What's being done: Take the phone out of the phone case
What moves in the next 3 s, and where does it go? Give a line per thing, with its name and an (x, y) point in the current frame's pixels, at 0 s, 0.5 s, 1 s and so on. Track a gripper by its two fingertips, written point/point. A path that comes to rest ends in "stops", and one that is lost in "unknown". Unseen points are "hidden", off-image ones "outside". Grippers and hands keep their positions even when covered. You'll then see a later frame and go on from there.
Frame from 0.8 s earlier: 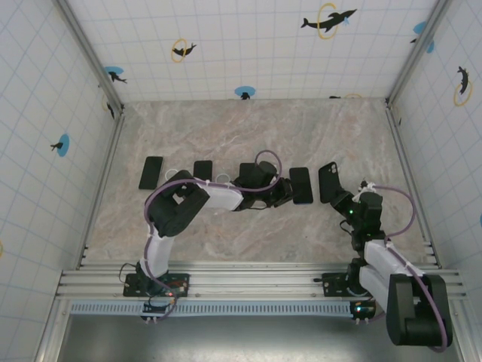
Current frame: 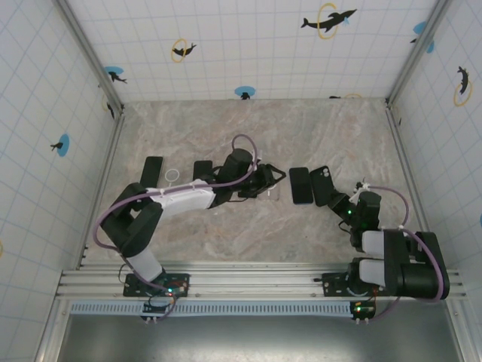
robot's left gripper: (276, 181)/(285, 176) (271, 185)/(280, 180) (269, 184)/(278, 178) (253, 180)/(265, 174) (227, 173)/(245, 167) (168, 182)/(191, 178) (152, 199)/(176, 196)
robot's right gripper: (329, 192)/(329, 192) (328, 192)/(329, 192) (326, 185)/(331, 189) (323, 183)/(335, 189) (319, 181)/(334, 184) (316, 177)/(339, 178) (334, 193)/(360, 198)

